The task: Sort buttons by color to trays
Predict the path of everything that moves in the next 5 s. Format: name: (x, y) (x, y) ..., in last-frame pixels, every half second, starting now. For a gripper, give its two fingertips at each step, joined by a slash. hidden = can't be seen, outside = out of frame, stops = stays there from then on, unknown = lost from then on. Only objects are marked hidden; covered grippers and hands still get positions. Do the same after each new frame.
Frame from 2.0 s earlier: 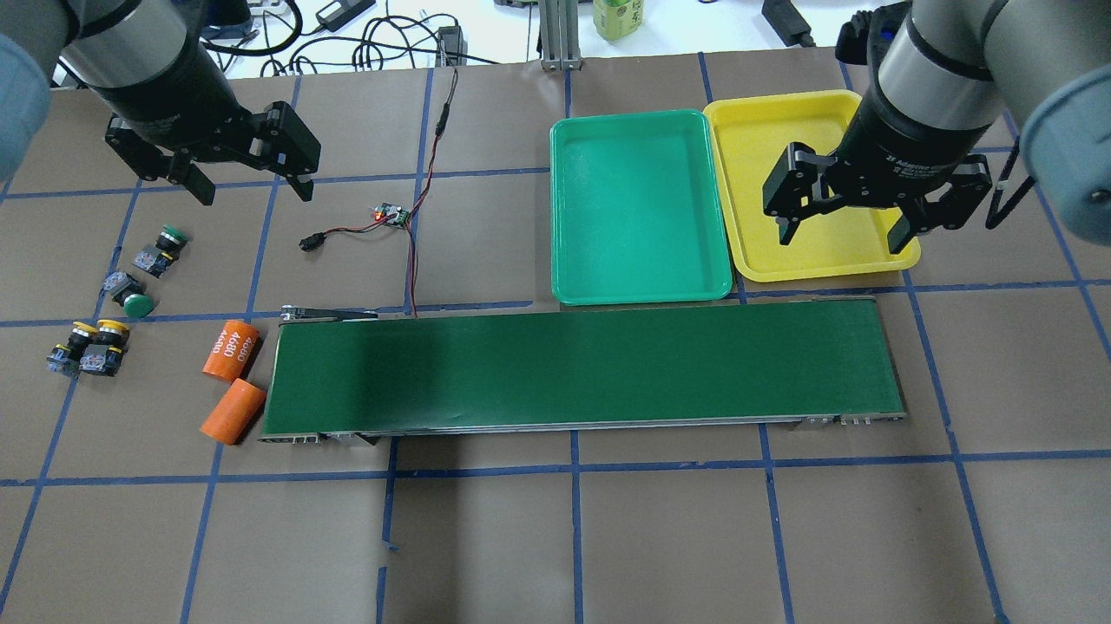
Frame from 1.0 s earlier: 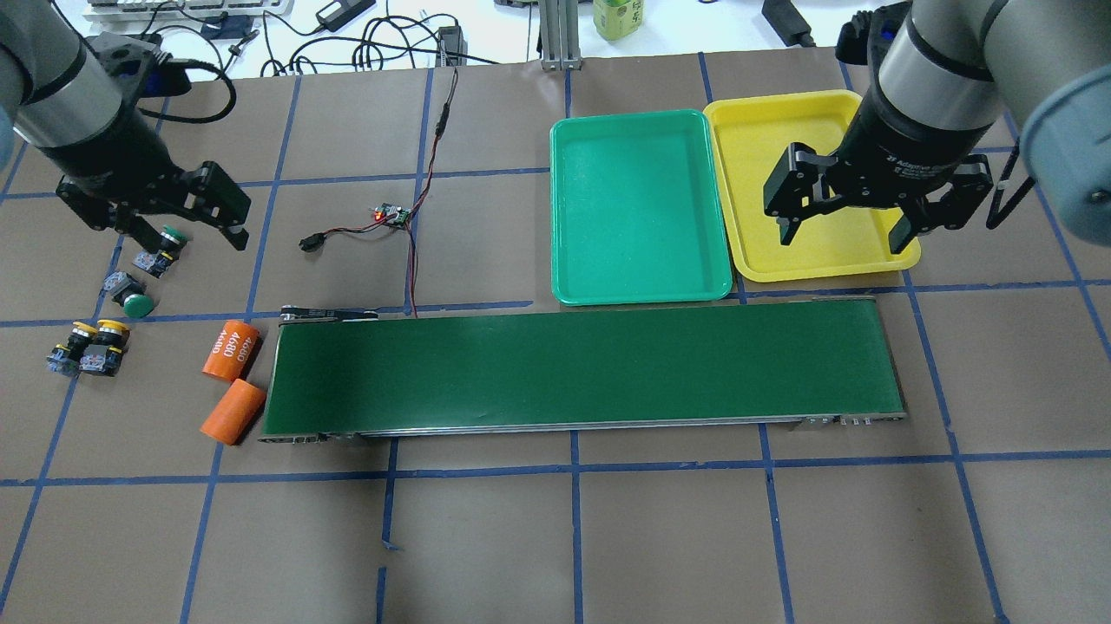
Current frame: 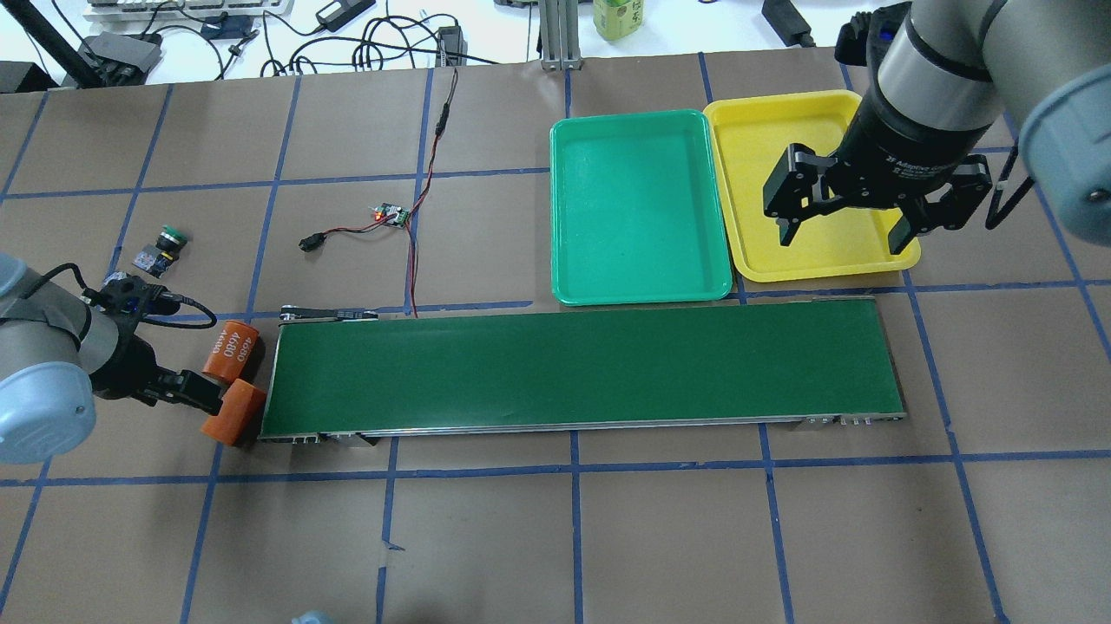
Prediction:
plain orange cylinder: (233, 411) (233, 411) (225, 406) (212, 398) (236, 390) (285, 380) (333, 371) (352, 368) (363, 366) (379, 366) (394, 365)
robot's left gripper: (159, 400)/(216, 408) (195, 410)/(244, 422) (210, 414)/(249, 428) (198, 401)/(222, 413) (200, 369)/(220, 388) (297, 346)/(303, 377) (321, 354)/(321, 395) (281, 324)/(289, 381) (187, 306)/(211, 345) (194, 340)/(233, 362) (204, 356)/(235, 373)

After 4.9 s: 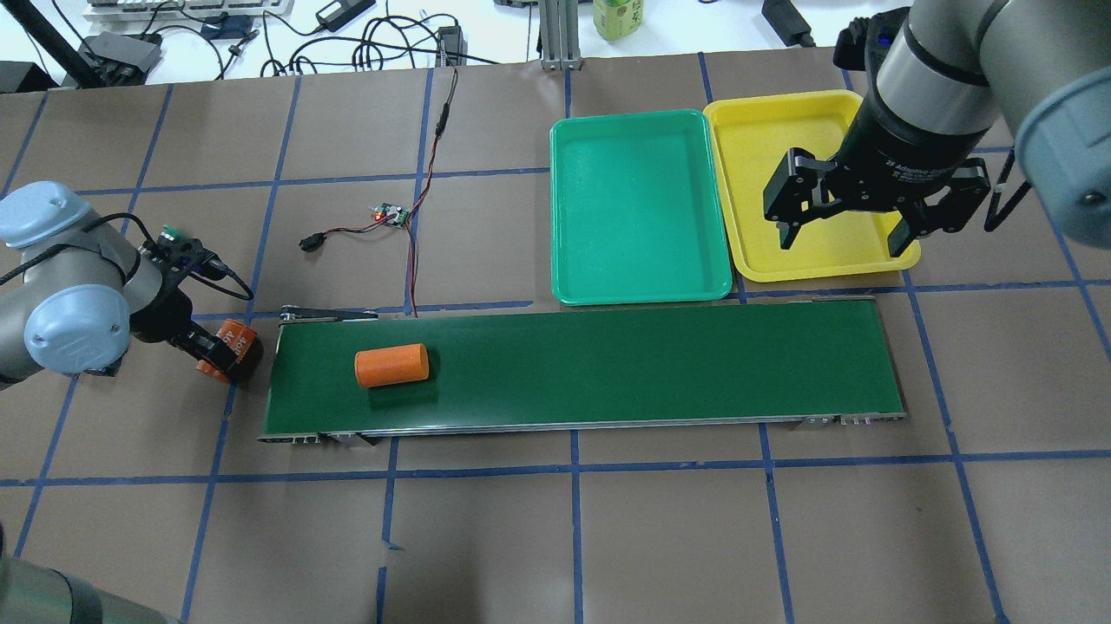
plain orange cylinder: (392, 366) (405, 364) (419, 364) (430, 364) (443, 363) (458, 362) (471, 362) (484, 361) (496, 361) (507, 361) (521, 361)
orange cylinder with white print: (227, 350) (211, 327) (243, 313) (309, 351) (344, 371) (357, 374) (370, 373) (382, 371) (394, 371) (405, 371) (419, 370)
green push button: (160, 251) (160, 251) hidden hidden hidden (160, 251) (160, 251) (162, 251) (164, 251) (180, 260) (243, 296)
robot's left gripper: (203, 356)/(235, 372) (184, 332)/(207, 345) (221, 320)/(234, 345) (312, 356)/(314, 388) (302, 346)/(311, 397) (200, 307)/(222, 357) (116, 240)/(145, 277) (115, 236)/(148, 265) (137, 252)/(167, 276) (150, 248)/(164, 260) (163, 251)/(176, 267)

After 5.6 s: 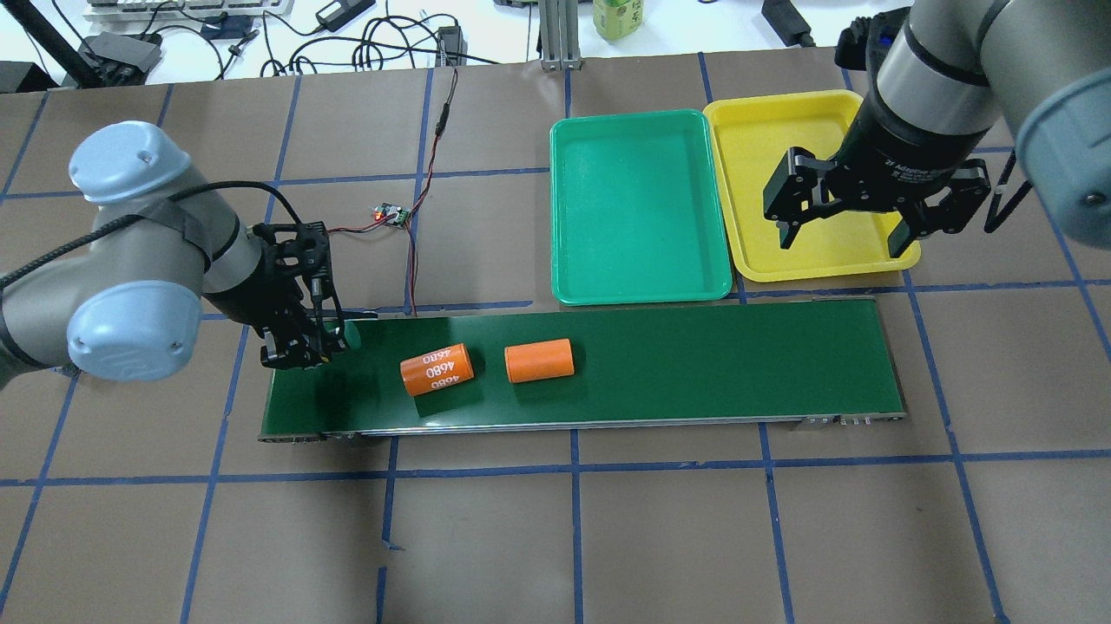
plain orange cylinder: (540, 361) (552, 360) (564, 359) (577, 359) (589, 359) (601, 358) (613, 357) (621, 357) (635, 356) (648, 356) (661, 355)
orange cylinder with white print: (437, 369) (450, 369) (462, 369) (473, 368) (485, 367) (497, 367) (509, 366) (517, 366) (531, 365) (546, 364) (559, 364)
green push button: (325, 341) (348, 352) (368, 359) (381, 359) (393, 359) (405, 358) (415, 357) (423, 357) (437, 357) (450, 357) (463, 356)
robot's left gripper: (309, 335)/(311, 360) (320, 325)/(324, 380) (207, 270)/(222, 325) (91, 247)/(120, 284) (95, 267)/(125, 295) (106, 275)/(135, 303) (110, 280)/(139, 307) (105, 274)/(135, 301) stops

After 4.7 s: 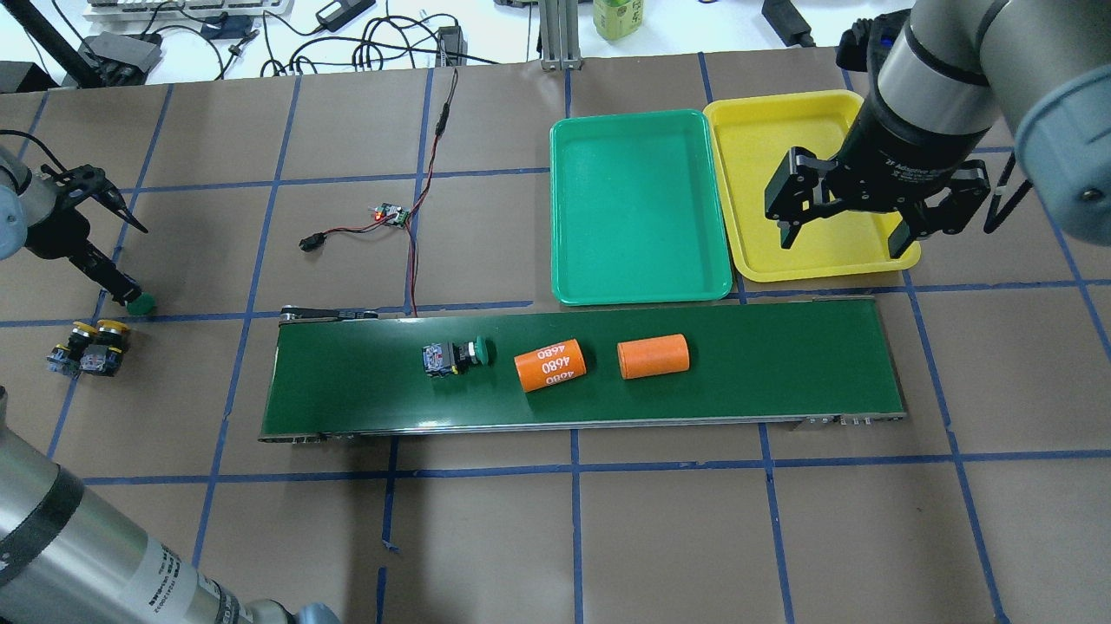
plain orange cylinder: (653, 355) (665, 355) (677, 355) (690, 354) (699, 354) (714, 353) (727, 353) (740, 352) (754, 352) (765, 352) (777, 352)
orange cylinder with white print: (550, 364) (563, 364) (575, 364) (586, 363) (595, 362) (612, 362) (624, 362) (636, 361) (649, 361) (661, 361) (672, 360)
green push button: (455, 357) (467, 356) (478, 355) (490, 355) (499, 354) (514, 354) (526, 354) (538, 354) (551, 353) (562, 352) (573, 352)
green push button: (130, 295) (130, 295) (130, 295) (132, 296) (134, 296) (152, 292) (229, 319) (305, 347) (355, 364) (365, 363) (377, 362)
robot's left gripper: (104, 272)/(134, 299) (104, 272)/(134, 298) (108, 276)/(137, 301) (113, 280)/(141, 305) (123, 285)/(145, 307) (132, 285)/(166, 295) (217, 330)/(268, 327) (308, 360)/(362, 356) (324, 367)/(387, 361) (286, 326)/(351, 318) (135, 305)/(196, 304)
robot's right gripper: (789, 240)/(888, 250) (788, 243)/(887, 253) (788, 244)/(886, 254) (788, 245)/(887, 254) (789, 244)/(888, 254) (789, 244)/(888, 254) (788, 244)/(887, 254) (786, 237)/(883, 262) (793, 222)/(879, 277) (784, 231)/(852, 301) (753, 256)/(808, 327)

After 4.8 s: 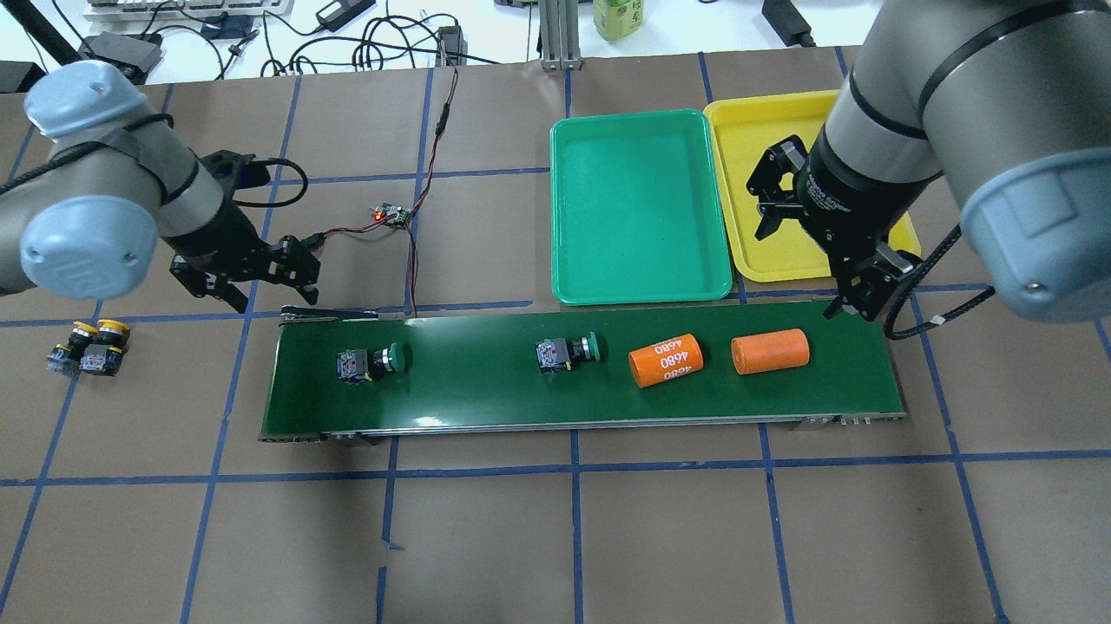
plain orange cylinder: (771, 352) (785, 351) (800, 350) (812, 350) (827, 348) (839, 348) (851, 347) (862, 347) (879, 347) (897, 347) (938, 333)
orange cylinder with white print: (667, 361) (680, 359) (694, 357) (706, 357) (720, 355) (731, 355) hidden hidden hidden (786, 350) (796, 350)
green push button: (568, 352) (581, 351) (595, 350) (607, 350) (620, 350) (632, 350) (644, 349) (655, 348) (655, 310) (655, 269) (642, 230)
green push button: (372, 362) (385, 362) (398, 362) (409, 362) (422, 362) (433, 361) (445, 361) (458, 361) (471, 360) (484, 359) (496, 359)
yellow push button: (71, 347) (71, 347) (71, 347) (71, 347) (71, 347) (71, 344) (72, 329) (73, 315) (186, 326) (306, 339) (370, 350)
robot's left gripper: (201, 302)/(264, 297) (50, 317)/(109, 322) (16, 323)/(70, 334) (25, 336)/(77, 345) (28, 339)/(79, 348) (41, 345)/(77, 351) (42, 348)/(62, 351) (58, 319)/(77, 322) (193, 272)/(213, 276) (311, 322)/(333, 324) (350, 343)/(380, 342)
robot's right gripper: (760, 244)/(818, 317) (743, 263)/(796, 333) (721, 278)/(771, 345) (664, 272)/(703, 338) (638, 269)/(669, 330) (640, 295)/(668, 354) (643, 318)/(672, 375) (645, 325)/(673, 380) (651, 340)/(665, 366) (650, 274)/(666, 300) (631, 214)/(646, 238)

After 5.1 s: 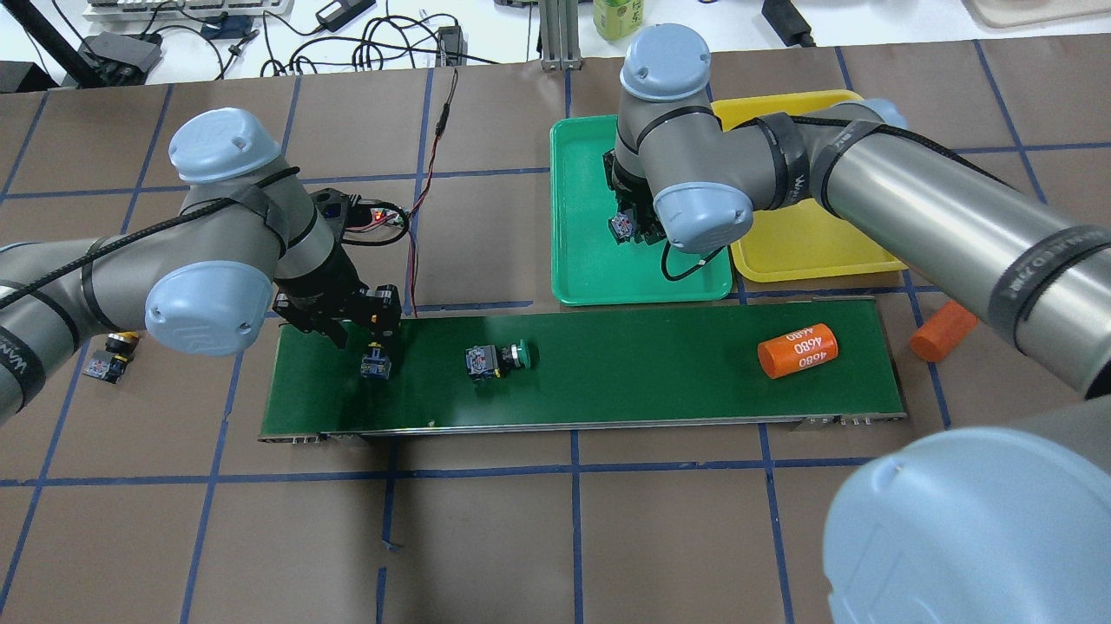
orange cylinder with white print: (799, 350) (812, 349) (822, 348) (833, 348) (850, 347) (869, 346) (882, 344) (903, 348) (918, 354) stops
green push button: (498, 359) (510, 359) (521, 358) (532, 357) (548, 357) (565, 355) (579, 355) (592, 355) (605, 355) (619, 354) (628, 354)
yellow push button: (377, 352) (391, 347) (400, 347) (410, 347) (427, 346) (445, 345) (457, 345) (471, 344) (484, 343) (497, 343) (505, 343)
yellow push button: (111, 355) (111, 355) (111, 355) (111, 355) (111, 355) (114, 350) (154, 321) (264, 321) (355, 347) (377, 354) (387, 354)
robot's left gripper: (346, 342)/(384, 341) (255, 300)/(324, 297) (127, 283)/(187, 286) (66, 326)/(115, 334) (86, 354)/(131, 364) (102, 359)/(122, 365) (137, 328)/(160, 333) (263, 326)/(291, 329) (346, 359)/(376, 360) (325, 337)/(384, 339) (247, 250)/(328, 253)
robot's right gripper: (629, 213)/(644, 236) (644, 213)/(659, 235) (654, 186)/(688, 234) (688, 214)/(733, 268) (705, 273)/(754, 333) (694, 284)/(741, 342) (686, 268)/(731, 327) (661, 264)/(703, 321) (653, 294)/(693, 351) (641, 302)/(677, 359) (640, 309)/(674, 364)

